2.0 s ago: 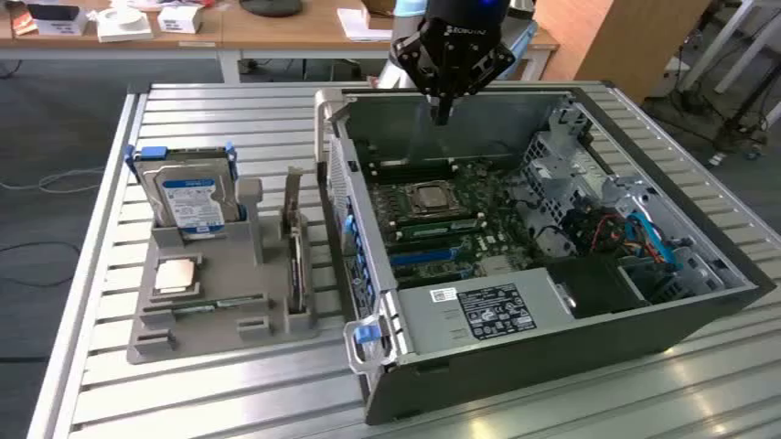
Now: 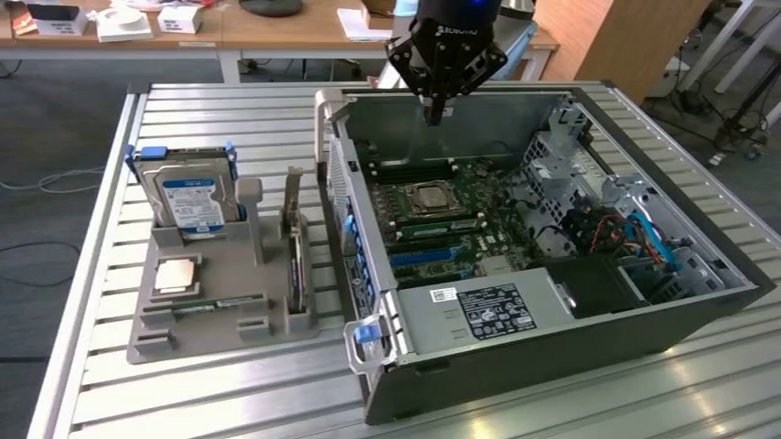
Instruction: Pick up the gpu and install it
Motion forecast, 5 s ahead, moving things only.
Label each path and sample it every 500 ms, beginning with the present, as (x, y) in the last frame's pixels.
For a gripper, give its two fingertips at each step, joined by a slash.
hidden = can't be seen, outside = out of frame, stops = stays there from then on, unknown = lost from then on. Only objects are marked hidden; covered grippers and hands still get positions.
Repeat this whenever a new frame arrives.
gripper: (431, 120)/(430, 120) (423, 121)/(422, 121) (413, 122)/(413, 122) (404, 123)/(403, 123) (393, 124)/(393, 124) (383, 125)/(382, 125) (370, 126)/(370, 126) (358, 127)/(358, 127) (346, 128)/(345, 128) (334, 129)/(333, 129) (321, 130)/(321, 130)

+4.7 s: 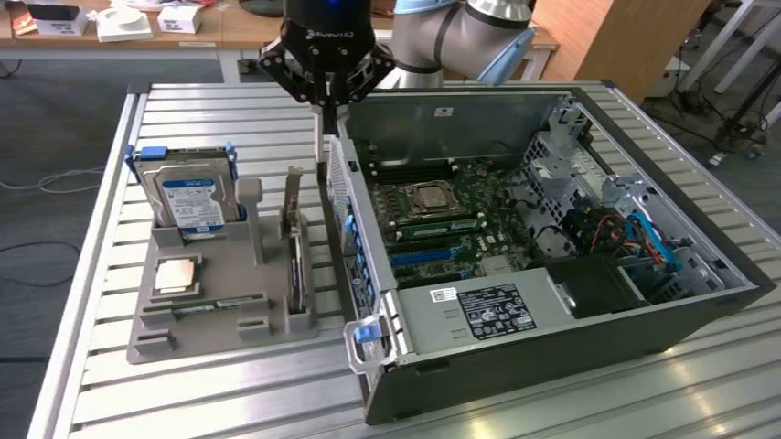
gripper: (329, 129)/(329, 129) (317, 130)/(316, 130) (304, 131)/(303, 131) (290, 132)/(289, 133) (276, 134)/(276, 134) (262, 135)/(262, 135) (254, 135)/(253, 135) (254, 135)/(253, 135) (254, 135)/(253, 135) (256, 139)/(255, 139) (258, 144)/(258, 144)

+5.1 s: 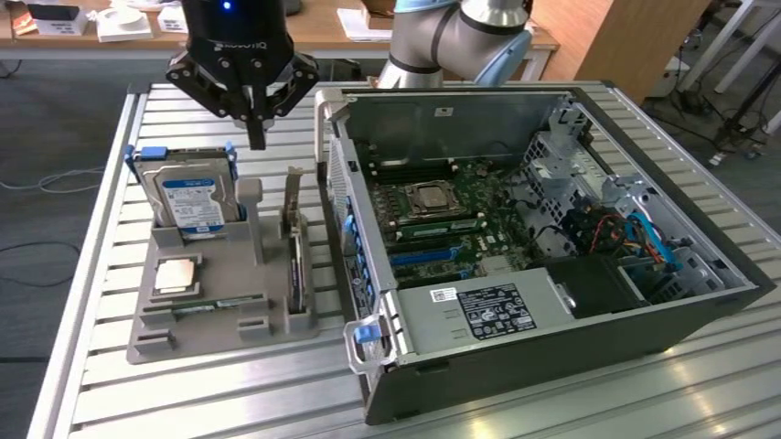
gripper: (259, 144)/(258, 144) (261, 149)/(260, 149) (263, 153)/(263, 153) (264, 155)/(264, 155) (264, 155)/(264, 155) (264, 155)/(264, 155) (267, 155)/(260, 155) (277, 155)/(251, 155) (280, 154)/(247, 155) (281, 159)/(248, 160) (282, 166)/(250, 166)

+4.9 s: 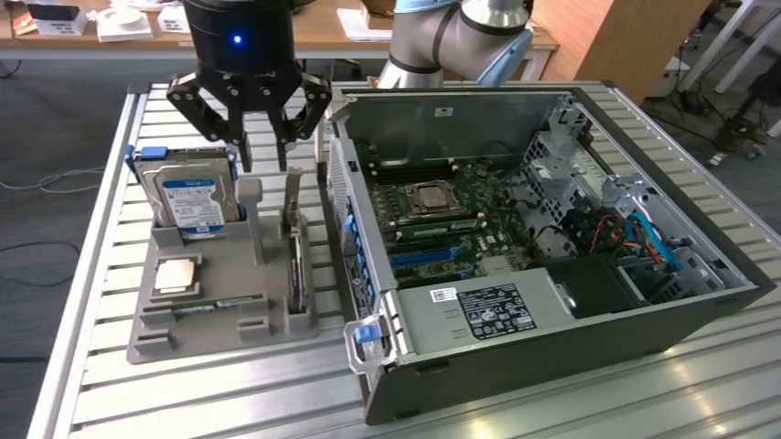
gripper: (282, 164)/(250, 165) (283, 171)/(251, 172) (283, 177)/(252, 178) (284, 183)/(253, 184) (284, 189)/(254, 190) (285, 195)/(255, 196) (285, 197)/(255, 198) (286, 202)/(256, 203) (287, 211)/(256, 213) (287, 214)/(256, 216) (295, 214)/(265, 215)

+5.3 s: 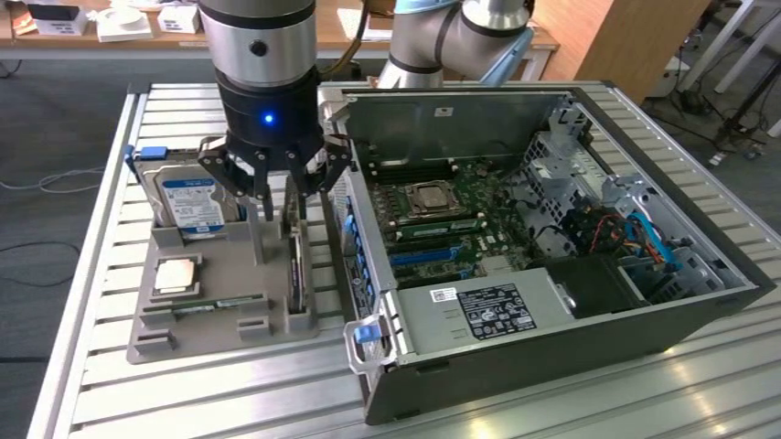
gripper: (302, 213)/(272, 215) (302, 214)/(272, 215) (303, 219)/(273, 220) (303, 224)/(274, 226) (304, 229)/(275, 231) (305, 235)/(276, 237) (305, 239)/(277, 241) (305, 239)/(277, 242) (306, 243)/(278, 245) stops

